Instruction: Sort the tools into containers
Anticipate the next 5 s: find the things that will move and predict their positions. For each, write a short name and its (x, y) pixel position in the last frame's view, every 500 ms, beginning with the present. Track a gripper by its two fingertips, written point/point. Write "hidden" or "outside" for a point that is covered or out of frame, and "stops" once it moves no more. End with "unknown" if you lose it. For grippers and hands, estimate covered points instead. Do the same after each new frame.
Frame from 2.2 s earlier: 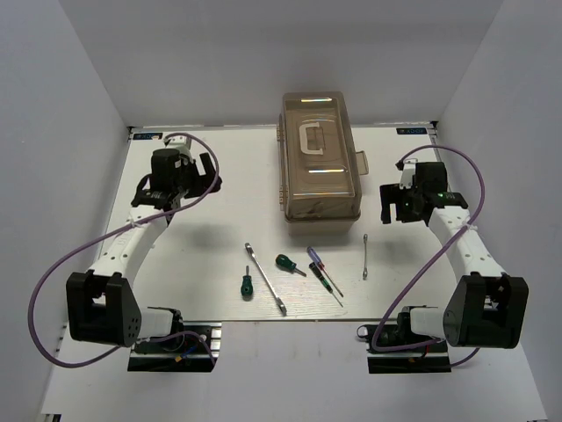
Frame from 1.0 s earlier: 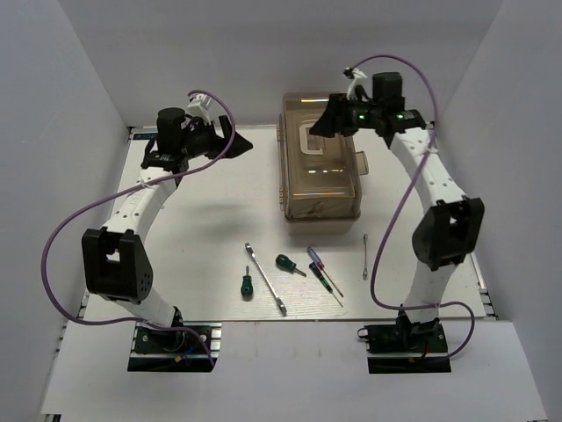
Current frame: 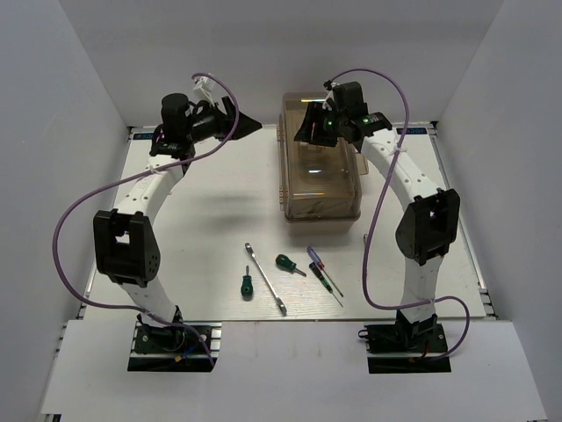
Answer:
beige toolbox with translucent lid: (321, 158) (321, 158) (315, 159) (314, 159) (314, 159) (314, 159) (314, 159) (314, 159) (314, 159) (310, 158) (297, 153)
robot's left gripper: (248, 125)/(261, 125) (260, 114)/(271, 112) (279, 120)/(288, 118) (293, 131)/(303, 126) (294, 131)/(305, 125) (295, 131)/(306, 123) (297, 131)/(307, 122) (303, 133)/(305, 131) (303, 133)/(305, 132) (298, 131)/(300, 129) (229, 127)/(231, 126)
robot's right gripper: (297, 139)/(311, 142) (296, 139)/(306, 143) (296, 134)/(303, 139) (296, 134)/(302, 139) (297, 134)/(303, 139) (296, 134)/(302, 139) (314, 132)/(323, 136) (365, 140)/(380, 148) (356, 160)/(364, 166) (358, 164)/(359, 165) (361, 160)/(362, 161)

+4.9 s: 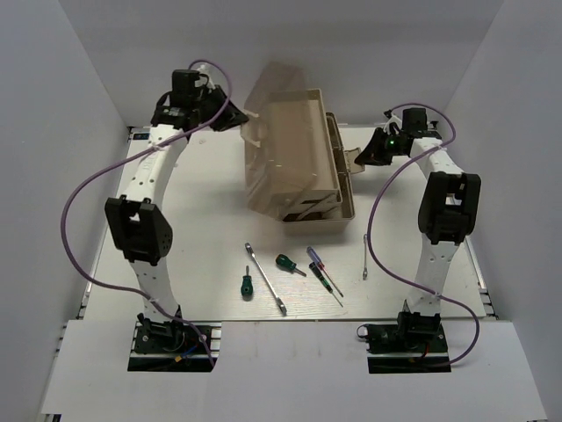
beige toolbox with translucent lid: (299, 153) (293, 154) (284, 161) stops
small silver wrench: (365, 257) (365, 257) (365, 257) (365, 257) (366, 256) (378, 240) (343, 188) (335, 198) stops
large silver ring wrench: (265, 280) (265, 280) (265, 280) (265, 280) (265, 280) (265, 280) (265, 280) (268, 280) (272, 277) stops
robot's left gripper: (245, 121)/(247, 119) (214, 148)/(227, 140) (191, 165)/(202, 159) (196, 177)/(211, 172) (203, 234)/(223, 232) (236, 251)/(255, 253) (248, 267)/(270, 272) (259, 272)/(276, 274) (270, 277)/(270, 277) (266, 255)/(277, 256) (219, 239)/(238, 236)
robot's right gripper: (358, 161)/(359, 162) (365, 157)/(374, 161) (386, 160)/(397, 161) (376, 241)/(387, 239) (363, 254)/(369, 253) (378, 238)/(378, 238) (337, 182)/(346, 181) (332, 183)/(345, 183) (340, 188)/(353, 190) (335, 236)/(341, 227) (299, 296)/(304, 279)

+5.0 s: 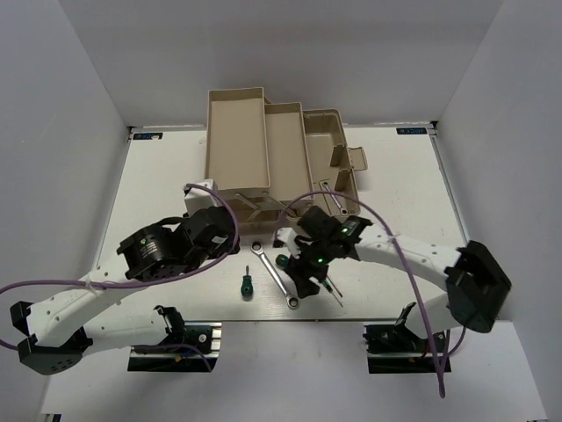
large silver ring wrench: (274, 275) (273, 275) (270, 274) (270, 276) (276, 270) (291, 271) (313, 260) (337, 244) (347, 220) (330, 179) (308, 186)
robot's left gripper: (219, 239)/(238, 236) (204, 235)/(223, 231) (200, 235)/(219, 231) (207, 247)/(226, 244) (213, 255)/(231, 253) (217, 262)/(235, 259) (226, 263)/(244, 261) (232, 263)/(249, 262) (235, 265)/(255, 264) (230, 273)/(252, 274) (238, 280)/(256, 281)
robot's right gripper: (299, 296)/(304, 279) (271, 287)/(284, 274) (271, 277)/(274, 275) (269, 277)/(271, 275) (276, 271)/(278, 269) (292, 271)/(294, 269) (314, 261)/(316, 258) (337, 246)/(339, 244) (349, 223)/(352, 221) (331, 176)/(334, 175) (325, 177)/(345, 172)

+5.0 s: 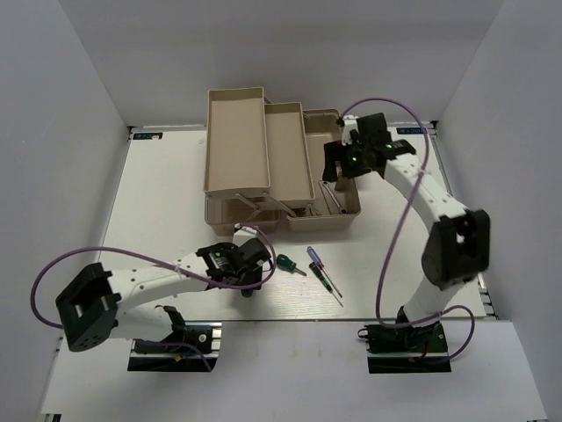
stubby green screwdriver: (247, 282) (248, 281) hidden hidden (265, 161) stops
stubby green screwdriver: (290, 265) (290, 265) (290, 265) (290, 265) (290, 265) (289, 265) (294, 226) (295, 178) (297, 187) stops
robot's left gripper: (238, 280)/(256, 281) (245, 283)/(256, 285) (294, 174)/(308, 176) (280, 159)/(301, 162) (242, 154)/(270, 155) (209, 215)/(226, 213) (224, 246)/(233, 246) (248, 251)/(265, 255) (282, 257)/(283, 257) (283, 254)/(299, 261) (265, 258)/(283, 262)
robot's right gripper: (325, 177)/(345, 172) (326, 226)/(332, 217) (331, 260)/(337, 246) (326, 265)/(331, 244) (301, 278)/(304, 257) (282, 276)/(283, 266) (291, 237)/(293, 229) (293, 188)/(298, 182) (330, 196)/(330, 196) (335, 271)/(340, 263) (316, 258)/(322, 253)

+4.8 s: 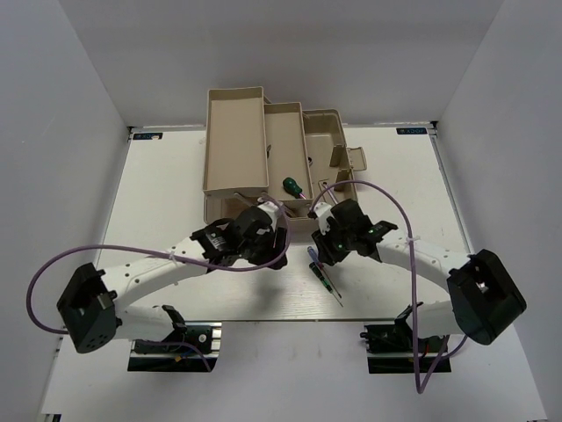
blue-handled screwdriver: (324, 270) (324, 271) (333, 274) (308, 208) (259, 158) (243, 156) (241, 163) stops
thin black and green screwdriver: (325, 283) (326, 283) (326, 283) (326, 283) (326, 283) (326, 283) (326, 283) (326, 283) (321, 287) (322, 236) (295, 170)
robot's left gripper: (269, 256)/(286, 261) (262, 260)/(280, 264) (262, 262)/(280, 266) (267, 260)/(282, 264) (263, 262)/(282, 268) (289, 254)/(310, 258) (298, 282)/(320, 276) (311, 280)/(331, 271) (314, 280)/(318, 278) (337, 278)/(342, 279) (287, 151)/(291, 150)
robot's right gripper: (319, 259)/(325, 254) (311, 259)/(317, 255) (318, 259)/(321, 256) (303, 204)/(306, 200) (233, 122)/(236, 120) (264, 125)/(275, 122) (361, 202)/(372, 202) (361, 216)/(371, 216) (367, 220)/(377, 220) (374, 224)/(374, 224) (381, 224)/(381, 224)

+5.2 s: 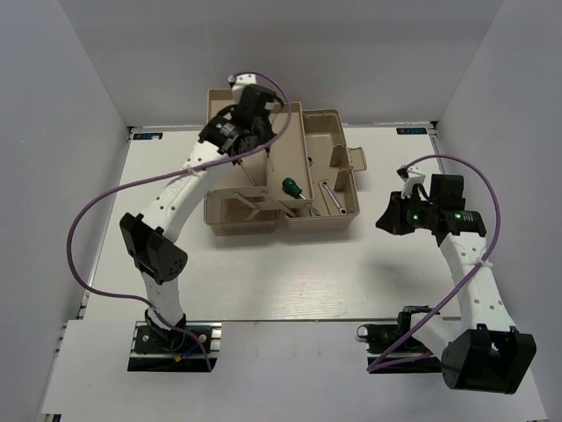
beige toolbox with translucent lid: (281, 164) (281, 164) (281, 164) (281, 163) (281, 163) (282, 162) (283, 159) (284, 157) (286, 158) (292, 157) (307, 149)
small silver wrench: (335, 198) (335, 198) (335, 198) (335, 198) (335, 198) (335, 196) hidden hidden hidden (351, 191) (352, 191)
stubby green screwdriver: (295, 189) (295, 189) (295, 189) hidden (295, 189) (297, 188) (308, 186) (320, 185) hidden (337, 186) hidden
blue-handled screwdriver: (241, 164) (241, 164) (241, 164) (241, 163) (241, 163) (243, 162) (259, 158) (278, 156) (279, 159) (291, 154) (316, 154)
thin black and green screwdriver: (267, 146) (249, 143) (242, 147) (242, 147) (242, 146) (243, 146) (261, 141) (285, 135) (294, 135) (299, 134) (311, 139)
robot's left gripper: (261, 133)/(265, 131) (228, 131)/(239, 126) (191, 142)/(218, 131) (170, 255)/(193, 235) (188, 272)/(207, 250) (202, 275)/(217, 252) (214, 260)/(222, 238) (214, 234)/(219, 219) (217, 204)/(221, 190) (218, 183)/(222, 169) (242, 146)/(246, 132)
robot's right gripper: (377, 224)/(378, 223) (337, 227)/(342, 221) (294, 243)/(290, 219) (251, 240)/(246, 219) (229, 233)/(225, 218) (232, 224)/(232, 224) (237, 217)/(237, 217) (246, 214)/(246, 213) (243, 219)/(242, 194) (291, 128)/(291, 128) (385, 159)/(385, 159)

